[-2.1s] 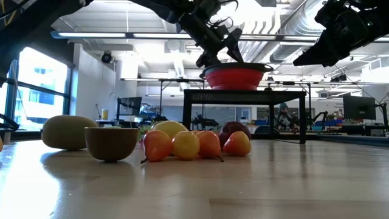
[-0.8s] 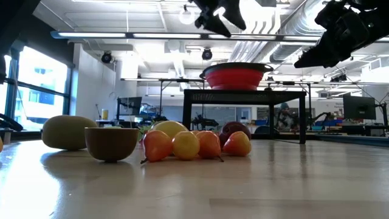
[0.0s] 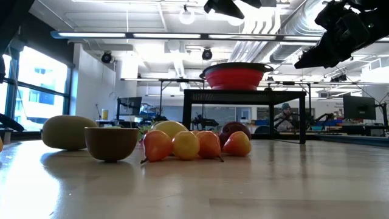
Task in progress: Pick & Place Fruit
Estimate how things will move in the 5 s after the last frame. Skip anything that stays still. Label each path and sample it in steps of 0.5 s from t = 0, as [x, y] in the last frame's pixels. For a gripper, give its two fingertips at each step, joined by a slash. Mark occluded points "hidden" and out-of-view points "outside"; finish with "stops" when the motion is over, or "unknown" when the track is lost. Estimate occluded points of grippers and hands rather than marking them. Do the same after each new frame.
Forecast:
robot's left gripper: [244, 18]/[260, 8] [246, 14]/[262, 5] [249, 34]/[266, 28] [223, 32]/[237, 24] [187, 33]/[195, 26] [169, 35]/[173, 30] [158, 36]/[162, 34] [132, 33]/[134, 27] [126, 39]/[128, 34] [124, 45]/[125, 41] [124, 45]/[125, 41]
robot's right gripper: [296, 67]/[296, 67] [294, 68]/[294, 68] [295, 70]/[295, 70] [295, 70]/[295, 70] [295, 69]/[295, 69] [294, 68]/[294, 68] [294, 67]/[294, 67] [288, 56]/[288, 56] [261, 54]/[261, 54] [230, 48]/[230, 48] [227, 55]/[227, 56]

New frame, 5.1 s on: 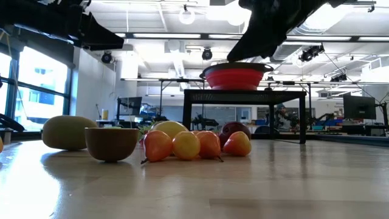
robot's left gripper: [124, 46]/[125, 41] [124, 46]/[125, 41] [123, 46]/[124, 42] [122, 50]/[123, 47] [121, 56]/[120, 54] [122, 53]/[120, 55] [120, 59]/[122, 58] [123, 64]/[122, 60] [122, 65]/[121, 61] [121, 67]/[120, 64] [121, 68]/[120, 64]
robot's right gripper: [227, 60]/[227, 61] [229, 75]/[228, 84] [234, 86]/[236, 94] [231, 115]/[236, 120] [219, 110]/[226, 116] [211, 105]/[220, 111] [210, 108]/[217, 112] [218, 90]/[226, 94] [230, 117]/[236, 121] [224, 116]/[229, 120] [230, 133]/[235, 136]

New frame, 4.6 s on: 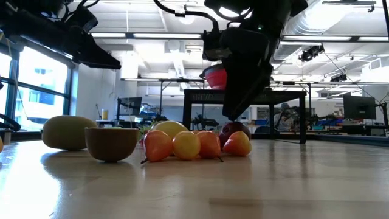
dark red apple: [235, 136] [235, 136] [234, 136] [233, 136] [233, 135] [233, 131] [229, 75] [226, 18] [226, 16] [221, 18] [223, 45]
robot's right gripper: [223, 116]/[229, 120] [229, 136]/[234, 138] [227, 141]/[233, 142] [223, 152]/[229, 151] [223, 151]/[228, 151] [224, 143]/[229, 144] [213, 79]/[219, 88] [211, 17]/[218, 28] [216, 23]/[223, 28] [208, 17]/[216, 21] [216, 56]/[224, 58]

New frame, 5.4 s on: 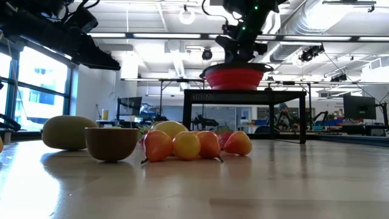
robot's left gripper: [121, 68]/[119, 65] [121, 68]/[119, 65] [121, 68]/[119, 66] [120, 69]/[119, 66] [120, 69]/[118, 67] [120, 70]/[119, 66] [119, 71]/[119, 65] [119, 71]/[119, 65] [122, 65]/[122, 59] [124, 61]/[124, 54] [124, 61]/[124, 55]
robot's right gripper: [227, 70]/[235, 71] [229, 74]/[237, 74] [229, 73]/[240, 73] [228, 53]/[236, 55] [216, 30]/[219, 34] [212, 5]/[213, 10] [228, 35]/[229, 40] [229, 45]/[230, 50] [216, 35]/[217, 37] [211, 34]/[211, 34] [209, 42]/[209, 42]

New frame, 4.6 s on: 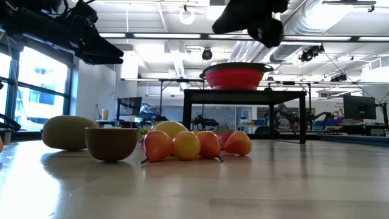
red-yellow pear: [238, 144] [238, 144] [238, 144] [239, 144] [247, 144] [259, 144] stops
robot's left gripper: [124, 61]/[124, 54] [124, 61]/[124, 55] [123, 62]/[124, 56] [121, 67]/[122, 61] [121, 68]/[121, 62] [120, 69]/[121, 64] [120, 69]/[121, 64] [120, 69]/[121, 64] [120, 70]/[120, 65] [119, 72]/[119, 67] [119, 72]/[119, 68]
robot's right gripper: [212, 32]/[212, 32] [211, 58]/[211, 58] [217, 97]/[219, 99] [224, 113]/[224, 115] [221, 137]/[220, 137] [229, 145]/[226, 143] [230, 112]/[232, 114] [229, 116]/[231, 117] [237, 138]/[239, 138] [232, 137]/[234, 137] [231, 136]/[234, 137]

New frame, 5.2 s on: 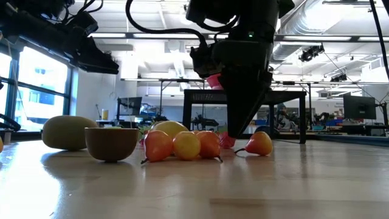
red-yellow pear: [259, 144] [259, 144] [261, 144] [262, 144] [264, 143] [266, 139] [259, 113] [244, 67] [240, 49] [239, 55] [239, 61]
robot's right gripper: [231, 136]/[234, 137] [226, 135]/[231, 136] [232, 142]/[236, 142] [242, 153]/[245, 152] [243, 152]/[243, 152] [242, 148]/[242, 148] [239, 122]/[240, 122] [228, 63]/[229, 63] [227, 42]/[227, 42] [231, 49]/[231, 49] [231, 69]/[231, 69]

